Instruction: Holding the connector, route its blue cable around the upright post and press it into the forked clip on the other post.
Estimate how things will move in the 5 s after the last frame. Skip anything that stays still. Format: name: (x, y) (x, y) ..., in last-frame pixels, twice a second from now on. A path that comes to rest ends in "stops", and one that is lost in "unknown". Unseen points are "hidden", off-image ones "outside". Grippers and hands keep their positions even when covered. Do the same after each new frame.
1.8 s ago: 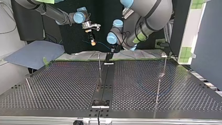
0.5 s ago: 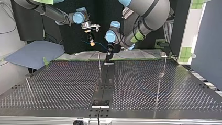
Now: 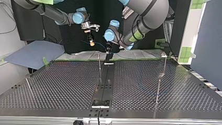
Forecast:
blue cable with connector: (137, 68) (136, 68) (136, 69) (135, 69) (135, 69) (135, 70) (134, 70) (134, 70) stops
robot's left gripper: (107, 53) (106, 53) (106, 54) (106, 54) (105, 55) (105, 57) (106, 58) (107, 59) (107, 58) (108, 60) (107, 64)
robot's right gripper: (93, 43) (91, 45) (89, 47) (88, 49) (86, 51) (84, 52) (82, 53) (80, 55) (80, 55) (78, 57) (77, 60)

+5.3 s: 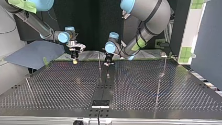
robot's left gripper: (107, 65) (107, 64) (108, 62) (108, 58) (107, 49) (104, 46) stops
robot's right gripper: (76, 61) (75, 62) (75, 62) (76, 61) (78, 60) (79, 59) (80, 57) stops

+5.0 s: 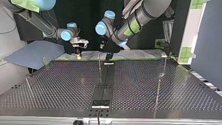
robot's left gripper: (103, 46) (103, 46) (106, 48) (107, 48) (108, 48) (108, 48) (108, 48) (109, 48) (109, 48) (107, 50) (108, 52)
robot's right gripper: (79, 57) (82, 54) (82, 52) (81, 53) (83, 50) (84, 50) (86, 49) (85, 49) (86, 50) stops

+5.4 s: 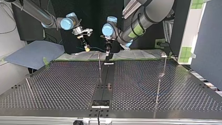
robot's left gripper: (107, 54) (108, 55) (108, 55) (107, 54) (106, 52) (104, 49) (105, 49) (106, 50) (108, 52) (107, 53) (106, 54)
robot's right gripper: (88, 49) (88, 49) (89, 49) (89, 49) (85, 49) (84, 49) (85, 49) (84, 50) (83, 50) (83, 49) (80, 51)

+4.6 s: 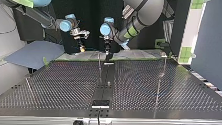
robot's left gripper: (107, 54) (106, 54) (106, 53) (106, 54) (106, 55) (105, 59) (106, 61) (107, 62) (107, 62) (106, 59) (103, 55)
robot's right gripper: (83, 49) (80, 51) (80, 52) (80, 51) (80, 51) (78, 53) (76, 56) (74, 58) stops

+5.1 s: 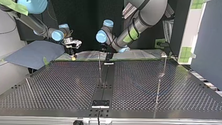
robot's left gripper: (103, 54) (100, 51) (100, 51) (100, 51) (100, 50) (95, 45) (92, 35) (92, 24) (98, 30) (106, 35) (111, 30)

